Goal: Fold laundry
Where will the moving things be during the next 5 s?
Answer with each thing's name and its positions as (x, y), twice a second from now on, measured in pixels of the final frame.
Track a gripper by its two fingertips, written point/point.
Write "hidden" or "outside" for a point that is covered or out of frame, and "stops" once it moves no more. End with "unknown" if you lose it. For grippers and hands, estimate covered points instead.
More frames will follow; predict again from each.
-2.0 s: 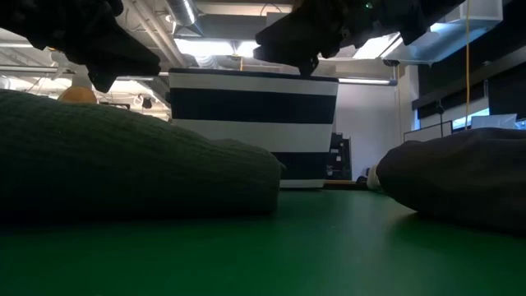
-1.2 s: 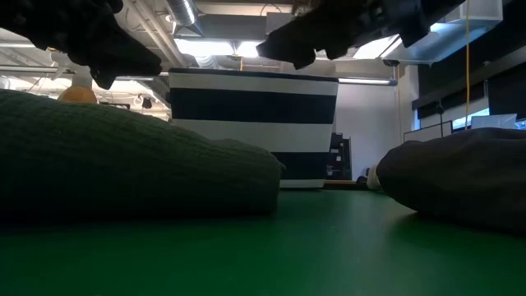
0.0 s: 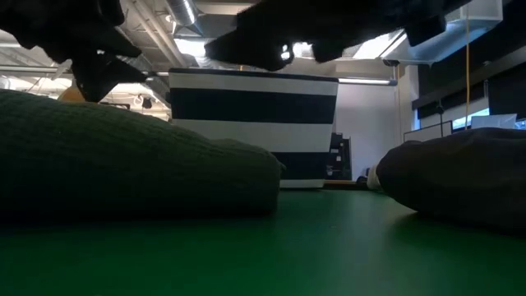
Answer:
dark green garment: (123, 160) (123, 160) (123, 160) (123, 160) (123, 161) (125, 163) (129, 166) (129, 164) (132, 163) stops
robot's left gripper: (147, 75)/(141, 53) (112, 128)/(107, 113) (65, 152)/(58, 136) (96, 67)/(87, 45) (82, 106)/(63, 87) (87, 141)/(70, 131) (132, 118)/(122, 109) (98, 103)/(86, 98) (68, 126)/(56, 122) (89, 116)/(80, 114) (94, 103)/(87, 99)
robot's right gripper: (238, 25)/(209, 53) (230, 114)/(215, 112) (232, 142)/(233, 127) (233, 147)/(235, 132) (230, 142)/(233, 129) (232, 141)/(234, 127) (235, 59)/(235, 69) (227, 79)/(222, 101) (241, 172)/(239, 164) (246, 161)/(246, 153) (241, 117)/(241, 120)

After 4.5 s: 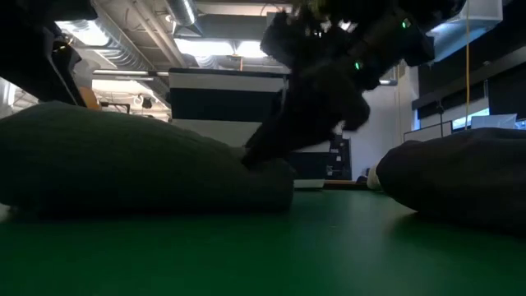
robot's left gripper: (89, 116)/(80, 114) (94, 103)/(87, 99) (84, 150)/(81, 146) (84, 153)/(83, 148) (79, 146)/(75, 132) (64, 146)/(56, 135) (95, 134)/(91, 131) (101, 145)/(100, 143) (110, 142)/(109, 137) (112, 168)/(113, 160) (109, 172)/(112, 163)
robot's right gripper: (246, 161)/(246, 153) (241, 117)/(241, 120) (247, 121)/(242, 129) (252, 162)/(249, 156) (266, 180)/(270, 165) (269, 146)/(273, 136) (260, 120)/(255, 119) (257, 154)/(245, 135) (259, 156)/(239, 128) (270, 166)/(243, 134) (276, 175)/(242, 135)

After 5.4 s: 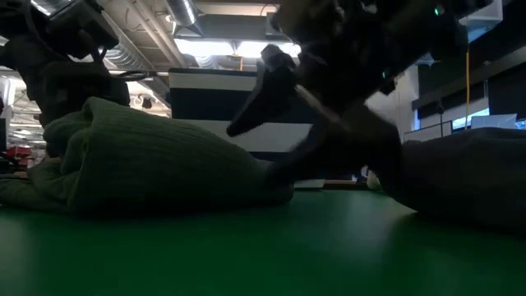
dark green garment: (143, 162) (139, 162) (135, 161) (131, 158) (132, 157) (137, 159) (142, 161) (228, 136) (314, 110) (402, 98) (493, 107)
robot's left gripper: (105, 173)/(109, 162) (106, 179)/(112, 166) (101, 193)/(105, 178) (101, 190)/(105, 175) (103, 190)/(106, 175) (103, 190)/(105, 176) (114, 176)/(116, 163) (135, 141)/(136, 126) stops
robot's right gripper: (258, 181)/(232, 133) (232, 203)/(219, 152) (227, 195)/(217, 146) (212, 176)/(209, 141) (210, 163)/(209, 152) (218, 165)/(218, 162) (225, 171)/(224, 167) (229, 158)/(229, 155) (276, 83)/(274, 81) outside outside

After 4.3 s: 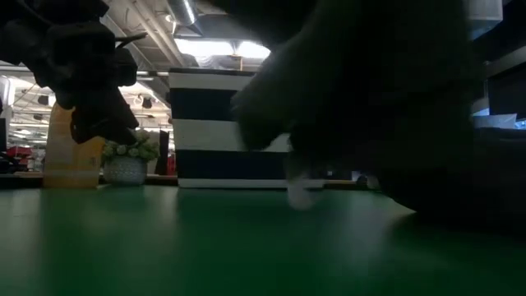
dark green garment: (366, 95) (457, 103) (497, 109) (503, 113) (510, 117) (510, 116) (510, 115) (510, 120) stops
robot's left gripper: (135, 140)/(137, 125) (137, 140)/(139, 125) (137, 140)/(139, 125) (137, 140)/(141, 125) (135, 139)/(139, 123) (132, 135)/(135, 118) (141, 127)/(144, 110) (171, 68)/(167, 46) (172, 66)/(168, 45) (187, 45)/(184, 27) (206, 24)/(209, 16)
robot's right gripper: outside outside outside outside outside outside outside outside (516, 95)/(514, 96) outside outside

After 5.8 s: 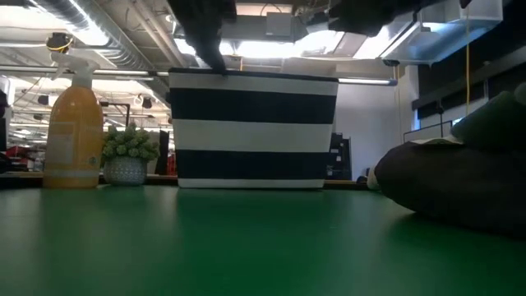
yellow shirt: hidden hidden hidden hidden hidden (263, 107) (284, 42) (303, 9) (322, 10) (323, 17) (310, 29)
robot's left gripper: (225, 72)/(226, 71) (219, 90)/(219, 92) (210, 106)/(210, 106) (211, 115)/(211, 115) (214, 113)/(214, 113) (215, 113)/(215, 113) (212, 114)/(212, 114) (214, 113)/(214, 113) (224, 96)/(224, 98) (222, 85)/(220, 93) (213, 32)/(214, 40)
robot's right gripper: (327, 12)/(327, 25) (314, 31)/(317, 41) (293, 55)/(298, 63) (262, 93)/(271, 98) (255, 125)/(265, 123) (263, 98)/(264, 98) outside outside outside outside outside

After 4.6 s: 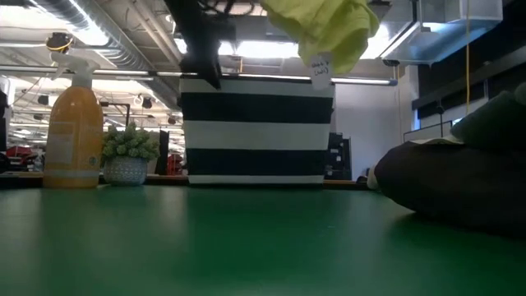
yellow shirt: (323, 18) (308, 32) (298, 48) (297, 96) (296, 143) (296, 153) stops
robot's left gripper: (221, 77)/(219, 86) (216, 21)/(216, 27) (226, 0)/(221, 1) (211, 40)/(206, 35) (211, 46)/(209, 34) (204, 59)/(200, 46) (206, 61)/(202, 50) (207, 99)/(201, 96) (214, 143)/(213, 147) (208, 160)/(205, 164) (239, 110)/(239, 110)
robot's right gripper: outside outside outside (307, 42)/(308, 42) (301, 100)/(303, 101) (290, 82)/(298, 88) (281, 60)/(288, 72) (279, 51)/(285, 67) (279, 52)/(285, 67) (280, 55)/(286, 70) (281, 56)/(286, 71)

